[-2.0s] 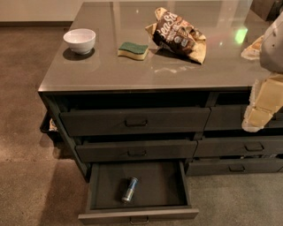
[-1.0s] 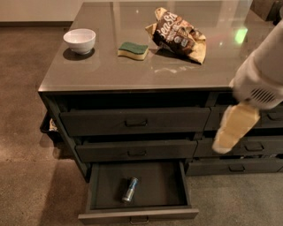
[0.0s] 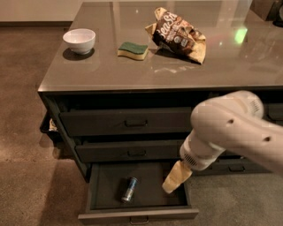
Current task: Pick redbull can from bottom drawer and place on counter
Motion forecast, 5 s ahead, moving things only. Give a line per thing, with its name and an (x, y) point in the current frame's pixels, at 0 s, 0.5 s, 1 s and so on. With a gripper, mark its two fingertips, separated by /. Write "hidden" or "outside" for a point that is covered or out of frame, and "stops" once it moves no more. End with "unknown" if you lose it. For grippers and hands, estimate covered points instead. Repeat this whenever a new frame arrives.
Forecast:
robot gripper: (167, 190)/(188, 144) (159, 192)/(183, 149) (152, 193)/(177, 154) (143, 182)/(177, 163) (134, 172)/(177, 172) (127, 172)/(166, 180) (121, 170)/(159, 181) (119, 171)/(156, 182) (114, 175)/(149, 186) (111, 178)/(144, 188) (112, 178)/(144, 189)

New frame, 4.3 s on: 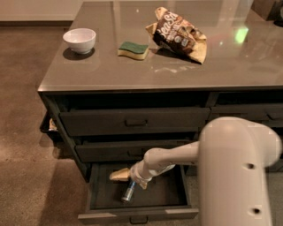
robot gripper: (111, 177)/(144, 188) (111, 178)/(144, 189) (112, 178)/(144, 189) (113, 178)/(144, 189) (116, 179)/(146, 189) (119, 179)/(148, 189) (121, 178)/(149, 188) (121, 180)/(149, 191) (122, 181)/(149, 193) (121, 182)/(149, 195) (119, 183)/(146, 196)

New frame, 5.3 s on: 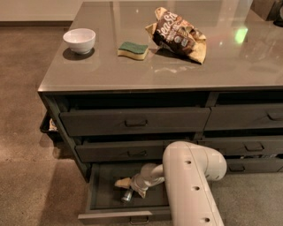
robot gripper: (116, 185)/(144, 197) (115, 185)/(143, 197) (114, 185)/(141, 197) (113, 185)/(139, 196) (114, 187)/(137, 196) (115, 187)/(135, 195) (116, 188)/(133, 195) (119, 191)/(129, 194) stops

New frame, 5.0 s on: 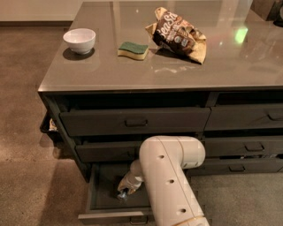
blue and silver Red Bull can: (126, 188) (132, 188) (137, 187) (143, 187) (154, 186) (167, 178) (179, 169) (189, 159) (195, 148) (203, 136) (218, 121)
robot gripper: (119, 190)/(129, 194) (126, 191)/(136, 194) (132, 191)/(142, 193) (140, 191)/(149, 191) (151, 192)/(159, 188) (164, 184)/(172, 180) (176, 177)/(185, 172) (186, 168)/(195, 162) (191, 157)/(200, 151) (199, 145)/(208, 139) (213, 133)/(222, 125)

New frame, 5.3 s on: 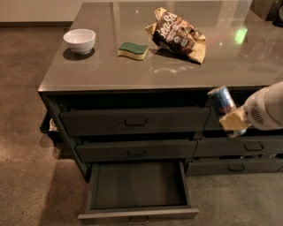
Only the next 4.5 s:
blue and silver Red Bull can: (228, 112) (222, 97) (216, 83) (190, 78) (171, 70) (156, 64) (146, 62) (139, 62) (133, 61) (130, 69)
robot gripper: (223, 124)/(231, 116) (217, 111)/(226, 102) (211, 98)/(221, 89) (186, 91)/(196, 84) (168, 83)/(177, 76) (153, 76)/(162, 69) (144, 73)/(153, 67) (137, 73)/(146, 66) (131, 72)/(141, 65) (125, 79)/(135, 69)

